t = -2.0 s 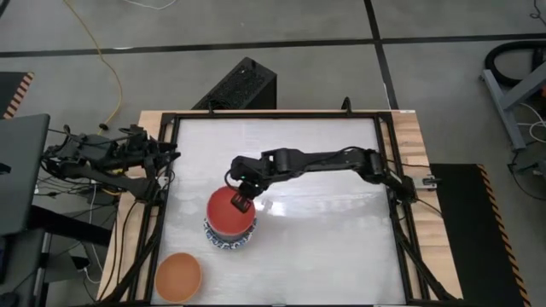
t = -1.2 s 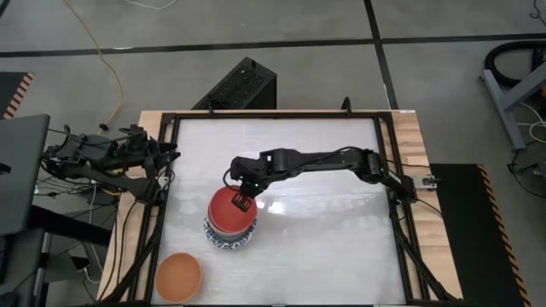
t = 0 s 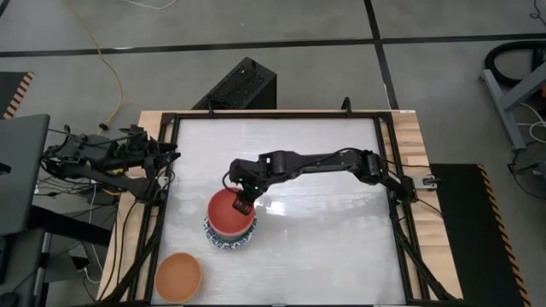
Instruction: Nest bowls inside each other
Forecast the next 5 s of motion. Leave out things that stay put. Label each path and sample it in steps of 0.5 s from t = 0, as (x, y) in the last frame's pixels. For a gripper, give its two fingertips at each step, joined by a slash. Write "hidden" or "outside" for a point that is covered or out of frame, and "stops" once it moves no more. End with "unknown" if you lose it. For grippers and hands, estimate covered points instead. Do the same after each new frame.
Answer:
robot's left gripper: (178, 146)/(181, 154) (179, 151)/(181, 159) (180, 152)/(181, 160) (179, 153)/(181, 162) (187, 173)/(187, 183) (183, 216)/(180, 227) (177, 237)/(173, 251) (175, 250)/(172, 264) (175, 250)/(174, 264) (174, 259)/(174, 262) (183, 258)/(183, 258)
robot's right gripper: (239, 200)/(244, 191) (237, 198)/(241, 189) (220, 200)/(222, 190) (207, 211)/(207, 204) (206, 208)/(207, 200) (237, 185)/(238, 176) (250, 180)/(250, 171) (250, 179)/(250, 170) (250, 180)/(250, 171) stops

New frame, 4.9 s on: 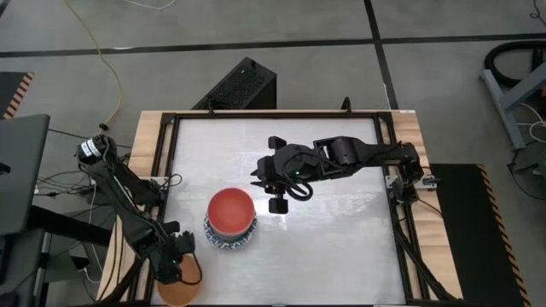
terracotta bowl: (178, 281) (195, 254) (214, 190) (215, 151) (214, 133) (214, 132) (215, 131) (218, 138) (226, 150) (230, 169) (231, 186)
robot's left gripper: (181, 260)/(181, 260) (192, 241)/(192, 241) (204, 177)/(204, 177) (202, 136)/(202, 136) (198, 123)/(198, 123) (197, 122)/(197, 122) (197, 122)/(197, 122) (202, 126)/(206, 129) (198, 126)/(209, 140) (191, 146)/(191, 166) (178, 142)/(176, 161)
robot's right gripper: (252, 183)/(252, 174) (255, 182)/(255, 173) (252, 167)/(255, 158) (246, 144)/(251, 136) (234, 134)/(240, 127) (231, 132)/(237, 125) (232, 128)/(237, 121) (240, 125)/(240, 125) (239, 131)/(239, 131) (239, 155)/(239, 155) (238, 170)/(238, 170)

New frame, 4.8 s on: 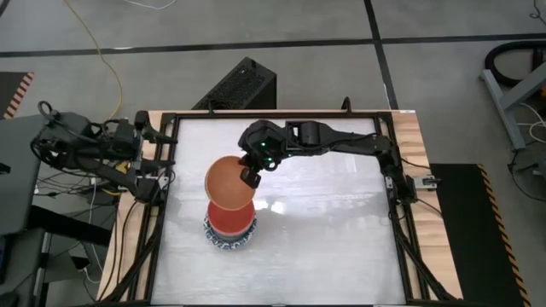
terracotta bowl: (230, 183) (231, 190) (233, 198) (234, 205) (233, 208) stops
robot's left gripper: (180, 143)/(177, 162) (178, 142)/(177, 161) (179, 143)/(177, 161) (178, 145)/(177, 163) (178, 145)/(177, 163) (182, 149)/(181, 166) (188, 157)/(187, 174) (204, 175)/(201, 192) (204, 186)/(202, 197) stops
robot's right gripper: (239, 163)/(239, 162) (236, 176)/(237, 176) (238, 185)/(238, 185) (242, 185)/(242, 185) (241, 191)/(241, 190) (241, 193)/(242, 191) (232, 190)/(235, 183) (231, 180)/(233, 173) (235, 185)/(235, 185) (235, 187)/(236, 186) (233, 190)/(233, 189)

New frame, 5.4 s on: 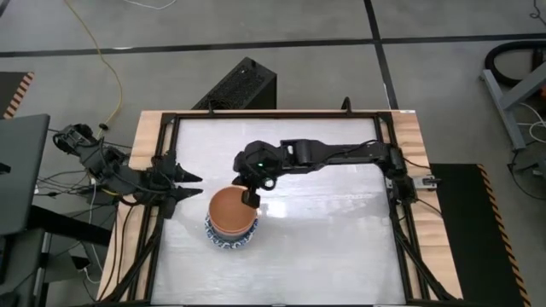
robot's left gripper: (203, 181)/(203, 191) (195, 194)/(196, 195) (181, 204)/(181, 204) (149, 204)/(149, 204) (147, 184)/(147, 184) (157, 183)/(157, 183) (157, 191)/(157, 191) (102, 195)/(102, 195) (123, 216)/(123, 216) (141, 239)/(141, 239) (160, 239)/(160, 239)
robot's right gripper: (232, 185)/(232, 184) (277, 170)/(278, 169) (273, 175)/(273, 175) (310, 160)/(310, 159) (337, 144)/(337, 143) (304, 177)/(304, 177) (313, 188)/(312, 186) (333, 149)/(332, 147) (349, 156)/(349, 155) (349, 171)/(348, 170) (345, 174)/(345, 173)

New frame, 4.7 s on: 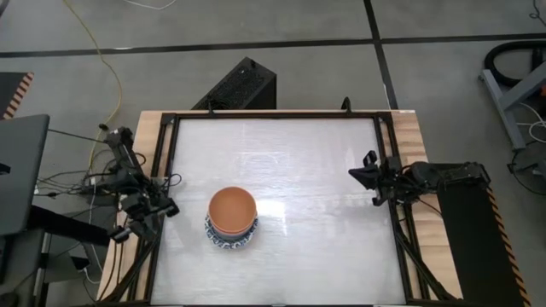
robot's left gripper: (148, 243)/(148, 243) (169, 236)/(169, 236) (175, 239)/(175, 239) (194, 231)/(194, 231) (199, 224)/(199, 224) stops
robot's right gripper: (347, 172)/(347, 170) (343, 176)/(343, 174) (341, 180)/(341, 178) stops

